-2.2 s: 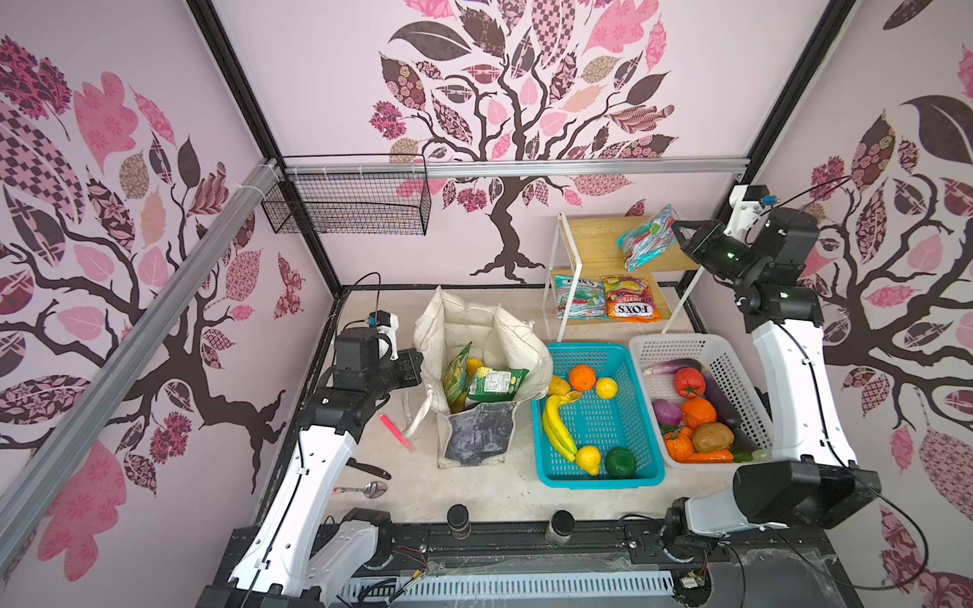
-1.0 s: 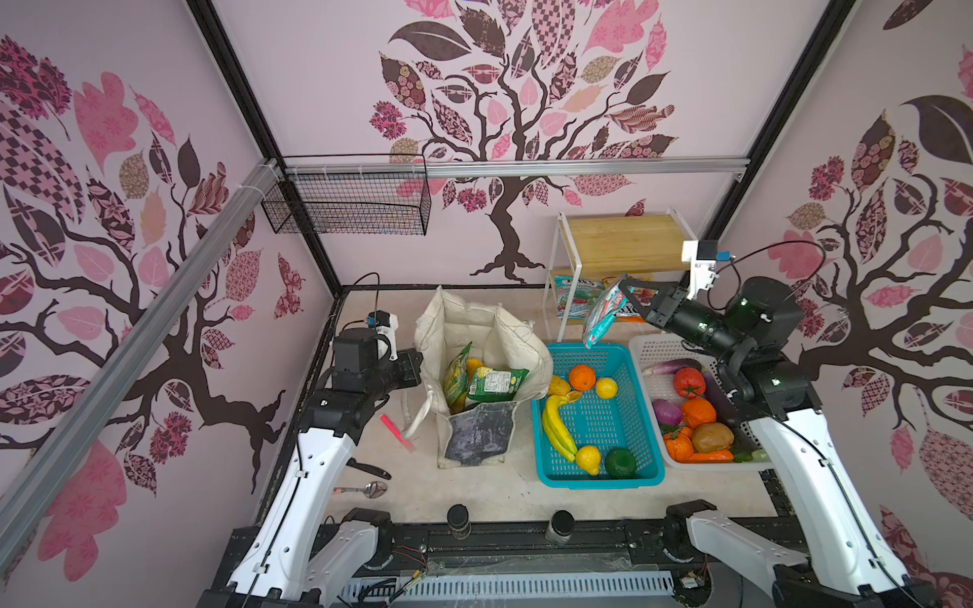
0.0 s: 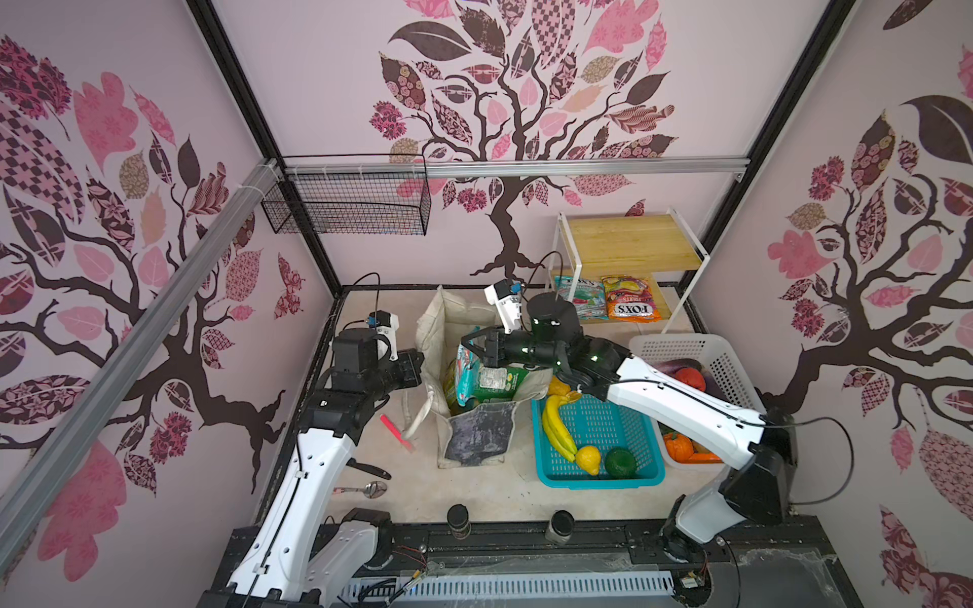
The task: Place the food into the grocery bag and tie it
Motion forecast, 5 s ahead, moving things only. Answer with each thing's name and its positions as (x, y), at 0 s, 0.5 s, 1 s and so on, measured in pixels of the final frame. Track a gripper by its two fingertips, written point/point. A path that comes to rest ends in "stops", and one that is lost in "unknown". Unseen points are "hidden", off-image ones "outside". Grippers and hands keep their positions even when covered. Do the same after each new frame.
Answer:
teal snack packet: (465, 374) (449, 355) (443, 350) (454, 377) (452, 383) (449, 385) (448, 385) (442, 386) stops
robot's right gripper: (463, 339)/(464, 339) (451, 355)/(452, 355) (434, 316)/(435, 316) (459, 371)/(459, 371) (463, 369)/(486, 365) (507, 345)/(536, 344) (529, 357)/(558, 358) (532, 357)/(533, 357) (526, 343)/(527, 343) (530, 345)/(530, 345) (520, 348)/(551, 349)

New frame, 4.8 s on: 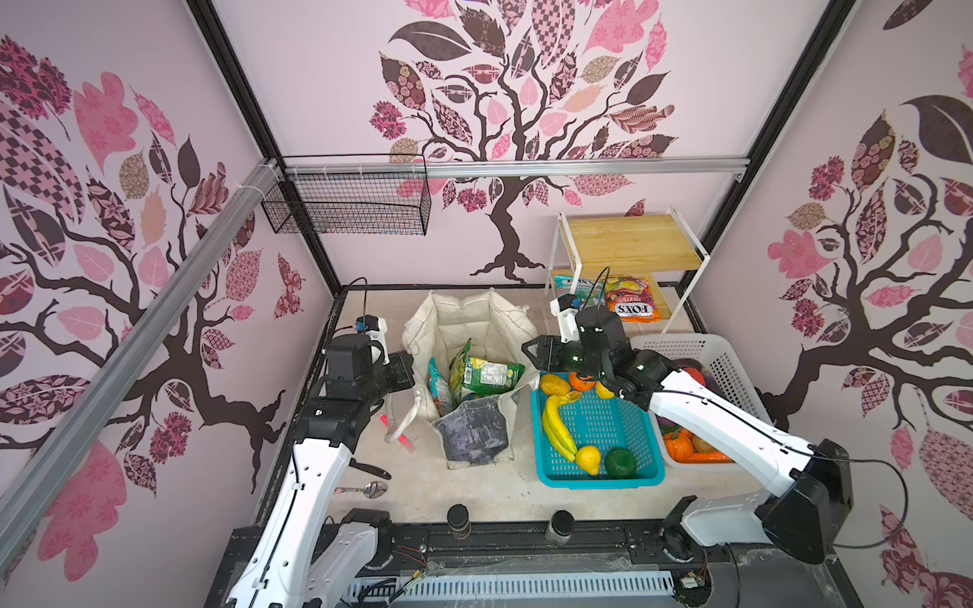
robot's right gripper: (522, 347)/(539, 348) (550, 343)/(584, 342) (633, 339)/(671, 355) (651, 384)/(685, 402) (657, 398)/(681, 415) (654, 396)/(679, 415) (646, 391)/(669, 411) (643, 386)/(666, 406) (646, 387)/(664, 404) (638, 391)/(660, 415) (638, 390)/(656, 411)

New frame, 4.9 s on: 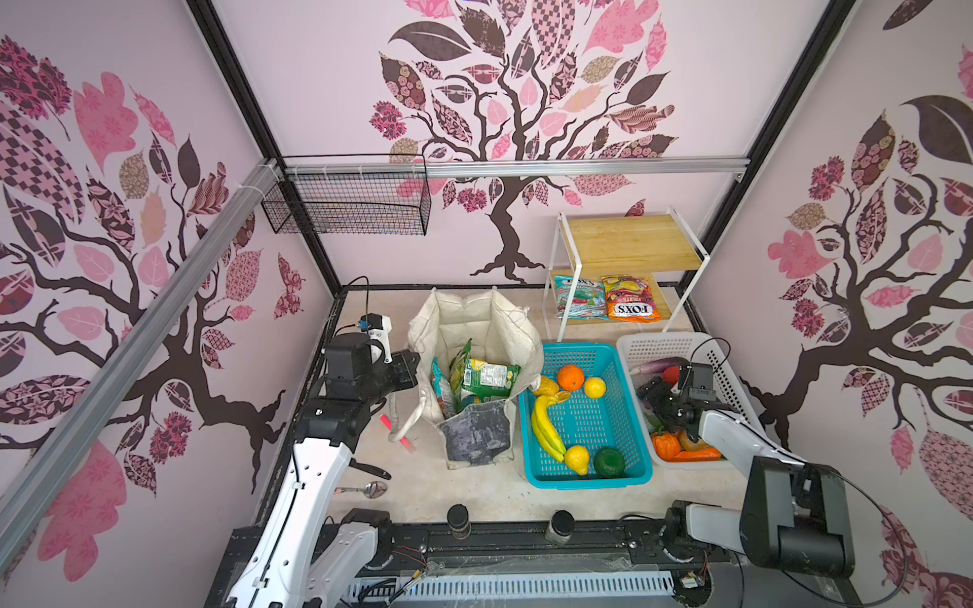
purple onion: (652, 403) (652, 403) (652, 403) (652, 403) (652, 403) (652, 403) (652, 386) (649, 385) (649, 383) (649, 387) (649, 391)
robot's right gripper: (638, 390)/(657, 412) (639, 393)/(653, 410) (642, 386)/(662, 409) (642, 385)/(662, 410) (641, 386)/(660, 408) (639, 387)/(657, 408) (642, 380)/(655, 395) (642, 378)/(663, 397) (640, 382)/(658, 397) (641, 379)/(656, 391) (649, 369)/(664, 381)

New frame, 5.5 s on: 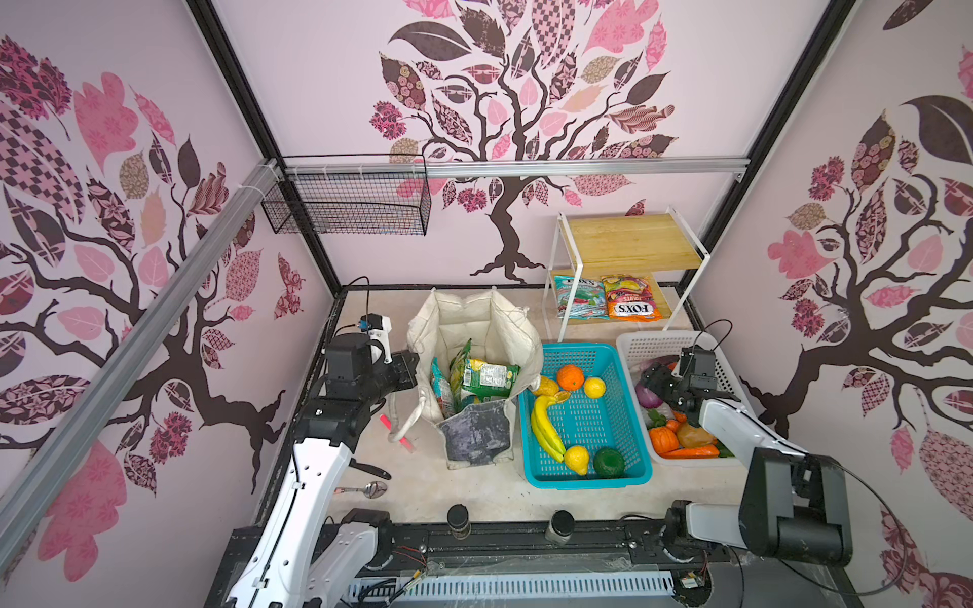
purple onion: (649, 395) (649, 395) (649, 394) (657, 375) (640, 353) (546, 345) (482, 355) (483, 370) (491, 382) stops
robot's right gripper: (643, 373)/(667, 390) (634, 381)/(656, 398) (635, 379)/(651, 393) (649, 361)/(666, 375) (631, 338)/(647, 348) (537, 332)/(555, 336) (459, 345)/(480, 344) (463, 365)/(485, 362) (458, 363)/(494, 357) (487, 334)/(525, 328) (603, 325)/(641, 334)

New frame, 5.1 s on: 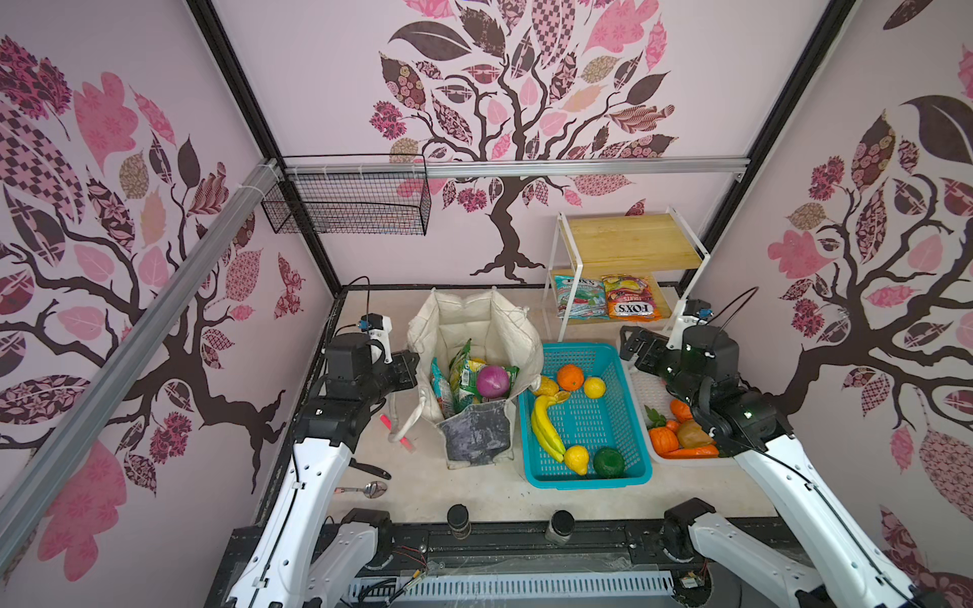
red tomato: hidden (677, 377) (677, 377) (677, 377) (672, 378) (667, 382) (660, 384) (650, 384) stops
robot's right gripper: (622, 329)/(660, 342) (646, 368)/(681, 390) (667, 361)/(699, 386) (672, 360)/(698, 382) (668, 359)/(690, 379) (662, 357)/(682, 376) (659, 359)/(681, 378) (655, 357)/(680, 374) (641, 364)/(665, 380) (633, 373)/(656, 391) (632, 373)/(652, 390)

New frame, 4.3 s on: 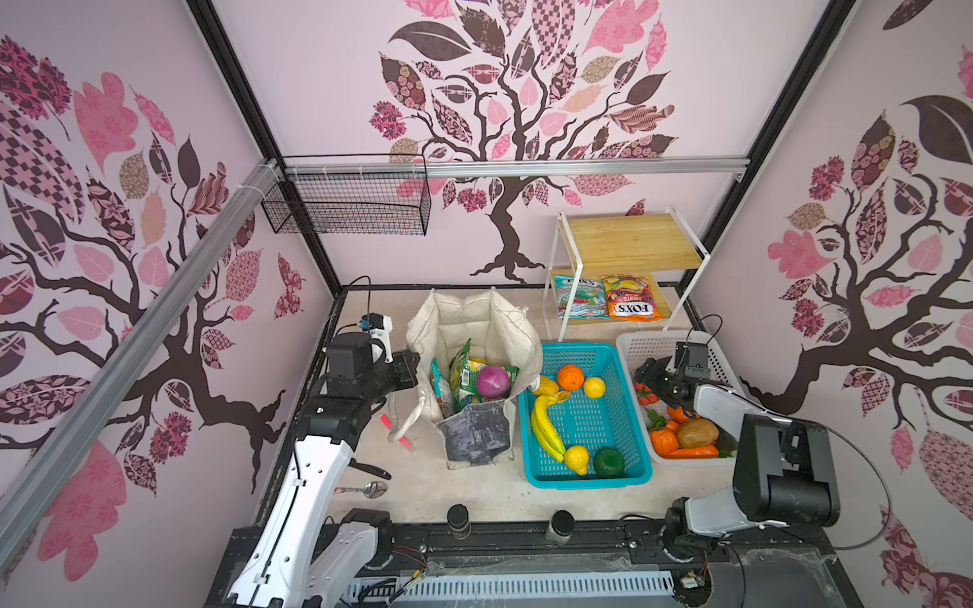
red tomato: (649, 389) (648, 388) (651, 379) (654, 364) (611, 347) (516, 347) (465, 368) (470, 387) (479, 388) (496, 380) (498, 380)
robot's right gripper: (636, 371)/(659, 389) (632, 373)/(652, 391) (639, 361)/(659, 377) (646, 350)/(667, 366) (607, 327)/(628, 336) (498, 332)/(523, 332) (448, 365)/(476, 358) (446, 373)/(482, 362) (462, 356)/(499, 347) (537, 348)/(562, 351) (525, 350)/(526, 350)

